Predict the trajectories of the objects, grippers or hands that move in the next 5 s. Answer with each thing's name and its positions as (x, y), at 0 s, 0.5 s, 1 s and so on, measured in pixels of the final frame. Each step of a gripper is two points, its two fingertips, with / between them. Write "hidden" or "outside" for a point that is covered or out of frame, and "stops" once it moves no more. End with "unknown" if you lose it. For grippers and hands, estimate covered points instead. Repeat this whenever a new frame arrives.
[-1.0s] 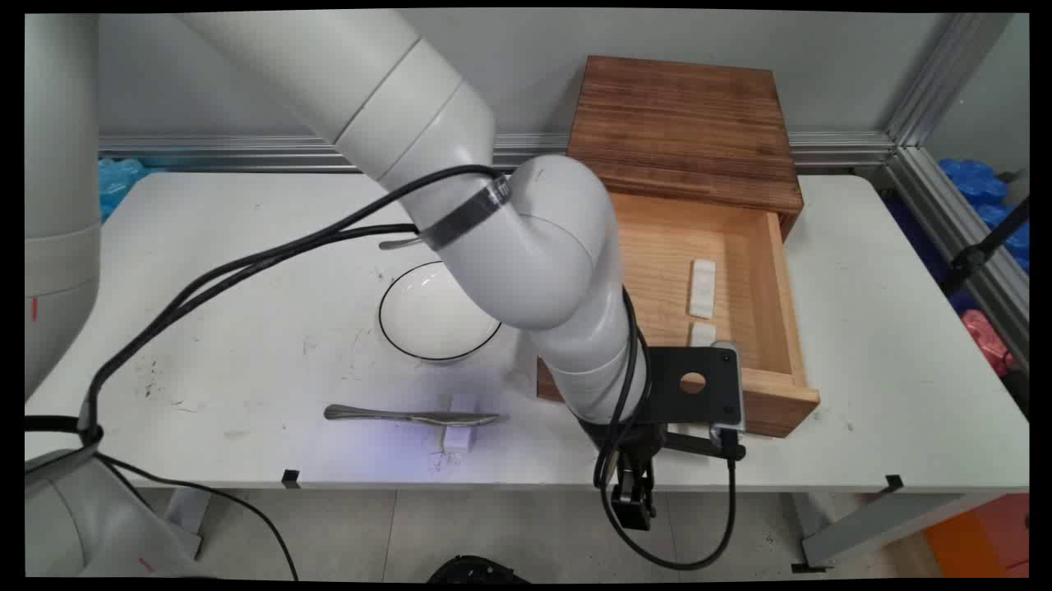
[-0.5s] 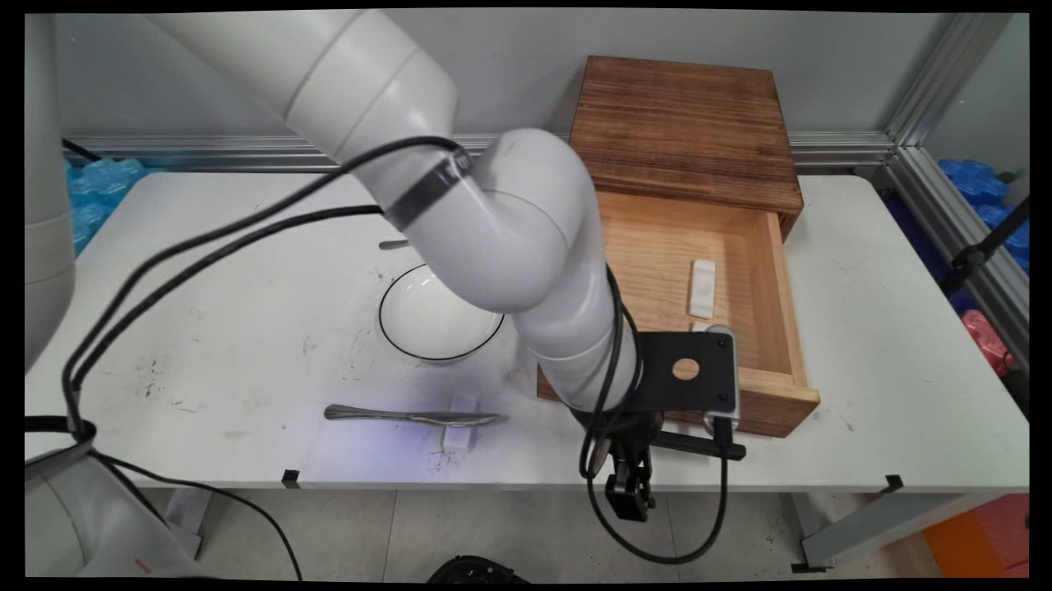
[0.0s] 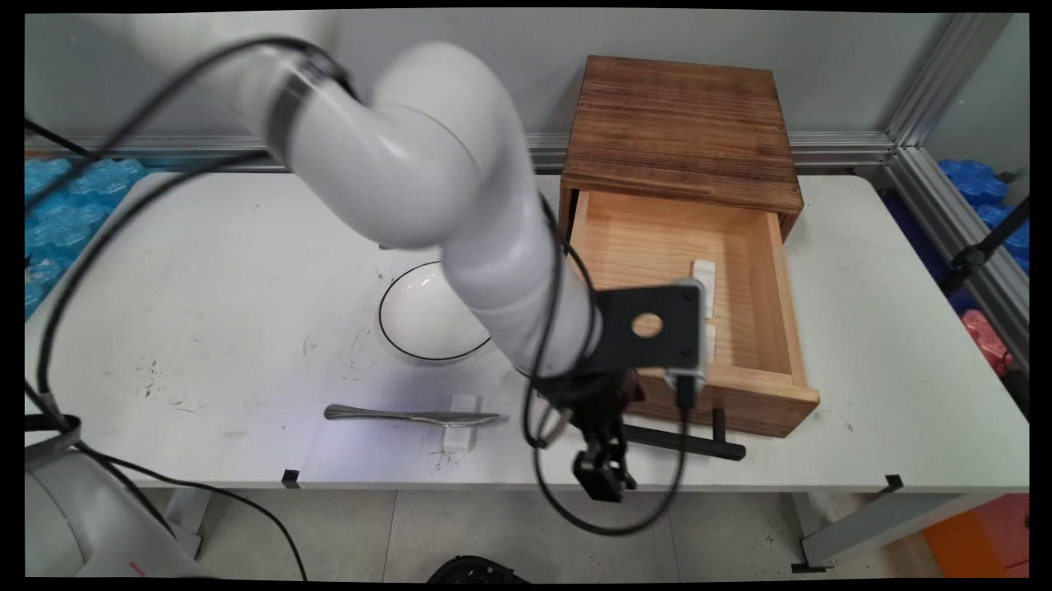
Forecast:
silver table knife: (413, 415) (413, 415) (413, 415) (413, 415) (413, 415) (413, 415) (413, 415) (413, 415) (413, 415) (411, 415) (381, 397)
black robot gripper: (631, 484)/(638, 394) (545, 446)/(562, 363) (459, 417)/(482, 341) (415, 413)/(438, 343) (376, 412)/(401, 346) (378, 421)/(404, 355) (384, 433)/(408, 367) (388, 438)/(407, 381) (396, 427)/(404, 405) (395, 422)/(400, 411) (366, 402)/(371, 392)

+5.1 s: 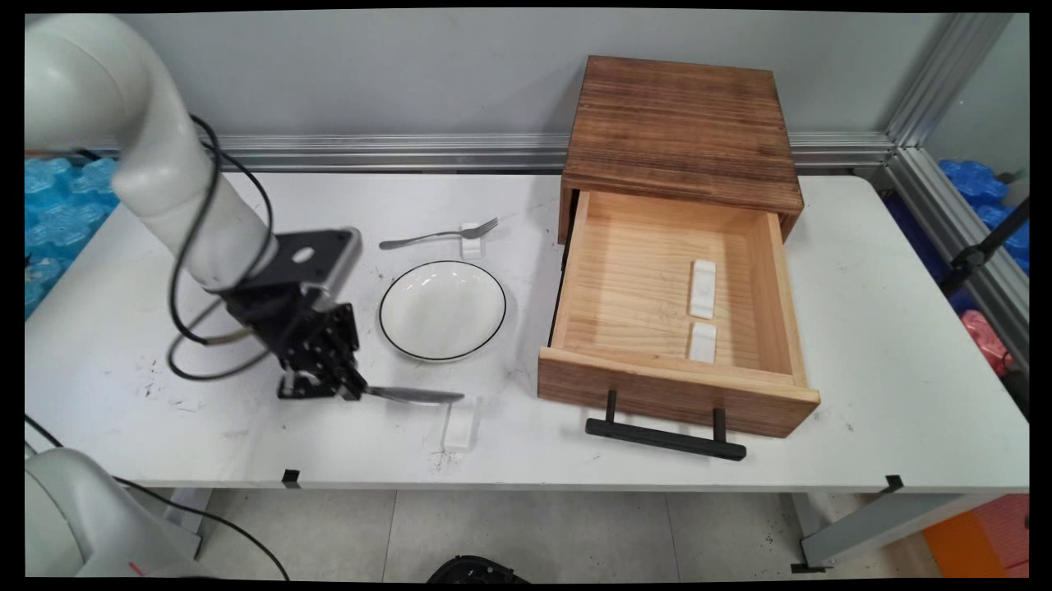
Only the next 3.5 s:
silver table knife: (371, 391) (356, 342) (447, 260) (572, 215) (650, 231) (685, 266) (675, 306) (669, 322)
black robot gripper: (357, 396)/(362, 386) (343, 348)/(349, 338) (425, 269)/(431, 259) (543, 226)/(548, 216) (622, 241)/(626, 231) (660, 273)/(662, 263) (653, 311)/(654, 300) (648, 327)/(649, 315)

